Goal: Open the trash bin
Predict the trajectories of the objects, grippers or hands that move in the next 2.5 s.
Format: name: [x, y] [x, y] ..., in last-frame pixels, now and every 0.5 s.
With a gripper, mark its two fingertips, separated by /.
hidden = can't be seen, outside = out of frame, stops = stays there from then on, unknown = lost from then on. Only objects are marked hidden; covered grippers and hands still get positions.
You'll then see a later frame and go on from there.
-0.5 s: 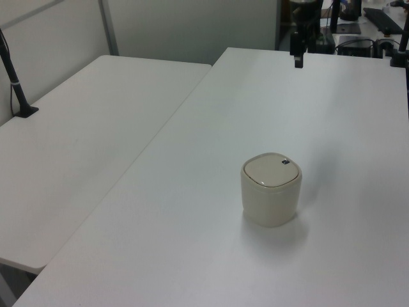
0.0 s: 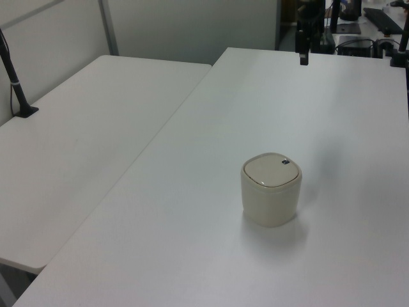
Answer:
gripper: [315, 52]/[304, 65] [309, 64]/[306, 69] [285, 98]/[285, 98] [272, 139]/[272, 139] [272, 170]/[272, 170] [272, 168]/[272, 168]

